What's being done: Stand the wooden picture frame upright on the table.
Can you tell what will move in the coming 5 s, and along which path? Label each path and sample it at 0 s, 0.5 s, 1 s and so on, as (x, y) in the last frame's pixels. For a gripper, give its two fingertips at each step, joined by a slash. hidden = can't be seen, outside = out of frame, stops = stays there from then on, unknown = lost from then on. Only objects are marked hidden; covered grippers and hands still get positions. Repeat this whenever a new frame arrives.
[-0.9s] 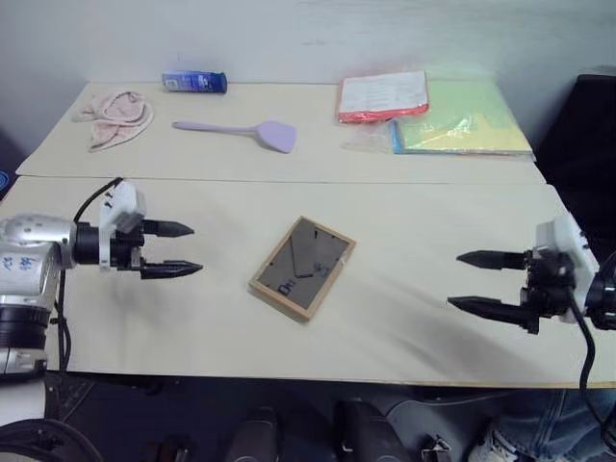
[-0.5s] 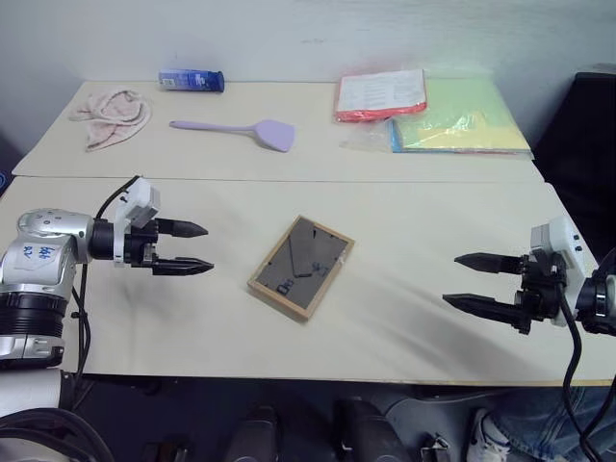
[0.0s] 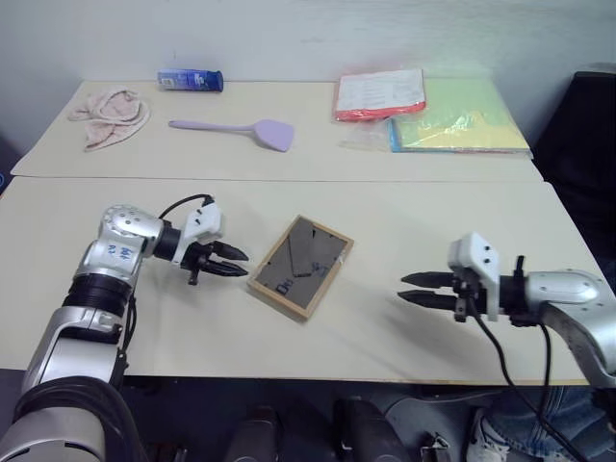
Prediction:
wooden picture frame: (302, 267) (322, 275) (322, 275) (325, 267) (330, 253) (335, 239) (344, 236) (337, 231) (337, 229) (337, 230) (340, 225)
left gripper: (249, 258)/(248, 273) (283, 286)/(281, 290) (277, 298)/(274, 301) (291, 293)/(286, 296) (306, 282)/(301, 285) (322, 270)/(316, 274) (331, 268)/(324, 272) (323, 263)/(317, 267) (322, 260)/(316, 264) (307, 251)/(302, 256) (258, 236)/(253, 227)
right gripper: (400, 279)/(397, 294) (357, 263)/(358, 267) (370, 277)/(371, 280) (371, 268)/(370, 276) (371, 244)/(368, 262) (372, 219)/(366, 247) (352, 216)/(341, 262) (392, 214)/(384, 268) (384, 196)/(381, 234) (358, 199)/(358, 218) (364, 201)/(365, 217)

